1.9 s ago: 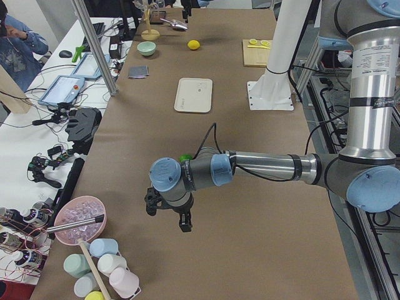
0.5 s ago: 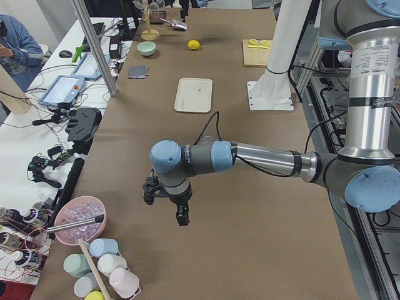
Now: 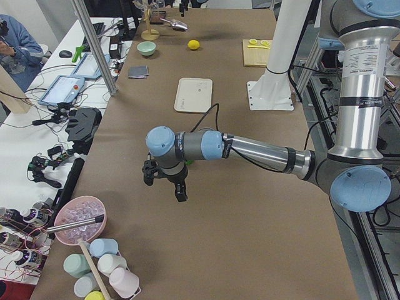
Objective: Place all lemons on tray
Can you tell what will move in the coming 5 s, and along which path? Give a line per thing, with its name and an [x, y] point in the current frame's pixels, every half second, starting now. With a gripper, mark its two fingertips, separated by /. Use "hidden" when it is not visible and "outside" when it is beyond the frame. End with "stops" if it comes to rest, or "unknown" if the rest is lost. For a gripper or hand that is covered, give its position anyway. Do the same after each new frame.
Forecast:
green lemon: [186, 159] [186, 159] [186, 159] [186, 159] [186, 159] [186, 159] [186, 159] [186, 159] hidden hidden [172, 119]
left gripper: [182, 201]/[183, 197] [180, 182]/[181, 178] [178, 162]/[179, 159] [177, 162]/[178, 158] [176, 164]/[177, 159] [179, 167]/[181, 160] [182, 167]/[184, 159] [184, 163]/[186, 157] [184, 160]/[186, 154] [179, 148]/[181, 142] [172, 131]/[174, 126]
right gripper: [182, 16]/[182, 14] [182, 16]/[182, 14] [182, 16]/[182, 14] [182, 25]/[183, 22] [182, 35]/[183, 31] [186, 41]/[186, 37] [189, 46]/[190, 41] [191, 48]/[192, 43] [193, 49]/[193, 44] [191, 50]/[191, 45] [187, 52]/[188, 47]

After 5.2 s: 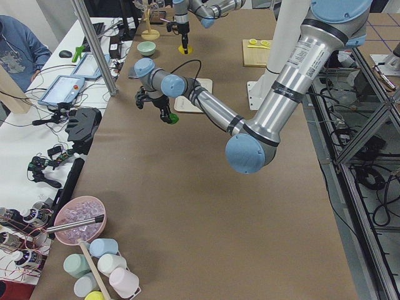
green lemon: [172, 119] [174, 114] [178, 108] [181, 102] [185, 97] [189, 97] [192, 100] stops
yellow lemon: [186, 49] [193, 69] [194, 74] [194, 79] [195, 83] [195, 83] [195, 83] hidden hidden hidden hidden
left gripper: [168, 122]/[171, 118] [170, 117]/[173, 112] [174, 111]/[176, 106] [178, 105]/[180, 100] [183, 100]/[184, 95] [188, 100]/[189, 95] [191, 103]/[192, 98] [187, 106]/[188, 101] [177, 110]/[178, 105] [168, 114]/[169, 109] [155, 137]/[157, 134]
right gripper: [186, 53]/[186, 48] [193, 71]/[193, 66] [191, 68]/[191, 63] [188, 64]/[189, 59] [184, 53]/[185, 49] [178, 36]/[179, 32] outside outside outside outside outside

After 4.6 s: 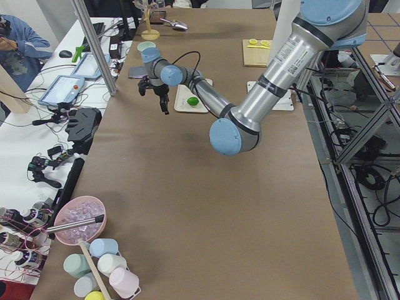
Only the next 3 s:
left gripper: [166, 114]/[168, 110] [153, 142]/[155, 138] [142, 168]/[145, 165] [155, 191]/[158, 187] [168, 214]/[170, 210] [181, 232]/[183, 227] [193, 243]/[194, 239]

